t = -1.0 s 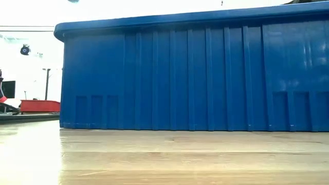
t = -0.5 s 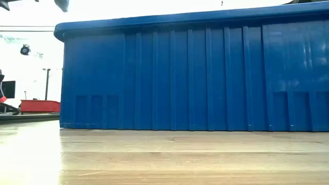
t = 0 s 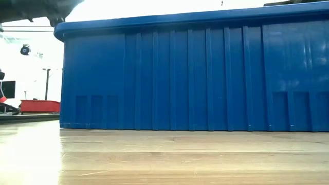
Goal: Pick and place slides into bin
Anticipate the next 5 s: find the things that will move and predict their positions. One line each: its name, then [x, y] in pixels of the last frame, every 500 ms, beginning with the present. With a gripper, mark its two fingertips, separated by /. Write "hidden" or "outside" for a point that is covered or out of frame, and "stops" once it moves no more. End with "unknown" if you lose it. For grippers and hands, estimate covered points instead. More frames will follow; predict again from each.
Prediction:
left gripper: [105, 33]/[87, 44] [104, 50]/[86, 57] [102, 63]/[85, 67] [97, 64]/[88, 67] [92, 65]/[89, 67] stops

